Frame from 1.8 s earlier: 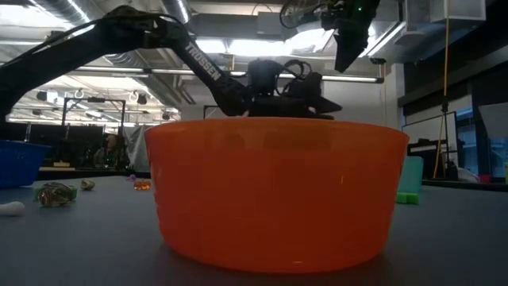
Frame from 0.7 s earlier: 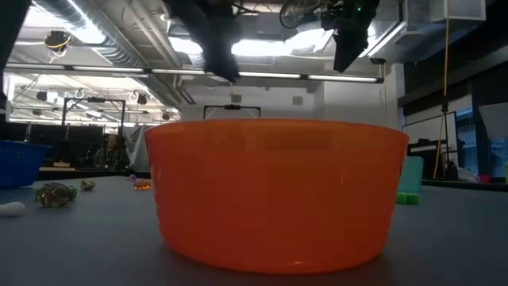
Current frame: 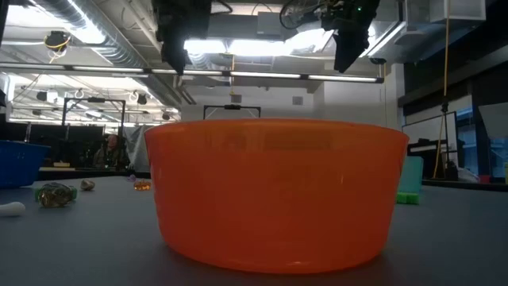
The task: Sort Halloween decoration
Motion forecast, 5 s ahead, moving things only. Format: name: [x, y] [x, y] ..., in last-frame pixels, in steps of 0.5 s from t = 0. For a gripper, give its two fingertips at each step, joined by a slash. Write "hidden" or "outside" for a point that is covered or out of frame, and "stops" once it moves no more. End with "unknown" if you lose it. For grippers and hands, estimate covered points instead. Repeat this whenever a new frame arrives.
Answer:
small purple decoration: [132, 178] [132, 178] [132, 178] [132, 178] [132, 178] [132, 178] [132, 178] [132, 178] [132, 178] [132, 176] [130, 167]
robot's left gripper: [184, 76]/[184, 68] [162, 113]/[162, 106] [145, 151]/[146, 152] [131, 170]/[138, 172] [134, 176]/[141, 177] [132, 180]/[140, 182] [131, 180]/[138, 182] [132, 181]/[137, 182] [131, 181]/[136, 182] [134, 178]/[139, 179] [138, 168]/[143, 168]
robot's right gripper: [335, 71]/[341, 73] [328, 62]/[333, 70] stops

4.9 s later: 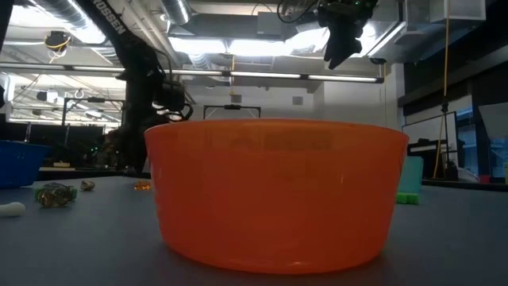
small purple decoration: [131, 171] [128, 154] [80, 128] [33, 106] hidden hidden hidden hidden hidden hidden hidden
robot's left gripper: [136, 171]/[141, 171] [132, 150]/[135, 149] [98, 117]/[102, 115] [3, 104]/[5, 102] outside outside outside [110, 113]/[117, 108] [219, 93]/[228, 87] [257, 112]/[267, 106] [253, 138]/[263, 134]

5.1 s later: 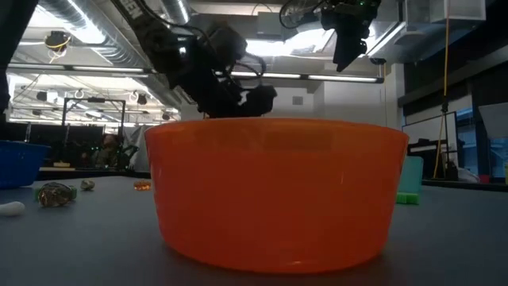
robot's left gripper: [252, 145]/[263, 140] [250, 168]/[260, 164] [250, 174]/[260, 170] [248, 175]/[258, 172] [245, 178]/[255, 175] [247, 187]/[258, 184] [245, 191]/[255, 190] [244, 192]/[254, 192] [245, 192]/[252, 193] [247, 190]/[253, 190] [253, 184]/[259, 183]

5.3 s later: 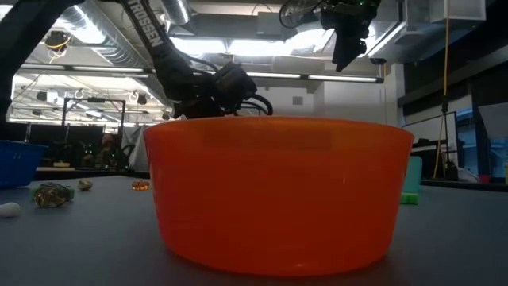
robot's left gripper: [254, 184]/[260, 182] [254, 163]/[259, 160] [255, 167]/[262, 165] [253, 174]/[263, 174] [252, 176]/[261, 176] [251, 178]/[261, 178] [252, 184]/[261, 184] [252, 184]/[258, 184] stops
robot's right gripper: [334, 64]/[337, 72] [333, 64]/[337, 72] [333, 64]/[337, 72] [331, 45]/[332, 56] [329, 49]/[326, 61] [325, 86]/[323, 95] [328, 101]/[325, 109] stops

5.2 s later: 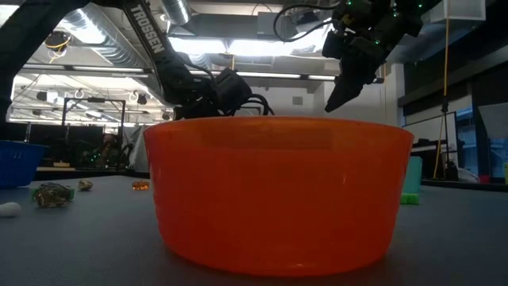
robot's left gripper: [254, 185]/[256, 185] [255, 185]/[256, 185] [266, 158]/[267, 158] [232, 97]/[232, 96] [191, 76]/[191, 75] [181, 102]/[181, 102] stops
robot's right gripper: [329, 103]/[326, 111] [329, 103]/[326, 111] [328, 103]/[326, 110] [300, 84]/[304, 90] [290, 108]/[297, 112] [289, 153]/[297, 155] [292, 168]/[299, 168] [292, 172]/[297, 171] [293, 179]/[298, 179] stops

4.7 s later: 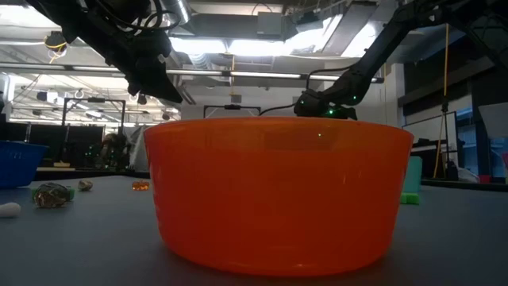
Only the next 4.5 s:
robot's left gripper: [182, 101]/[182, 100] [182, 101]/[182, 100] [182, 101]/[182, 100] [182, 101]/[182, 100] [181, 101]/[182, 100] [184, 98]/[185, 97] [197, 80]/[199, 73] [215, 67]/[216, 58] [217, 62]/[218, 52] [217, 62]/[218, 53]
robot's right gripper: [293, 181]/[299, 180] [294, 180]/[298, 180] [296, 180]/[296, 180] [296, 179]/[296, 179] [288, 150]/[289, 150] [244, 114]/[244, 115] [218, 69]/[218, 70] [214, 53]/[214, 53] stops

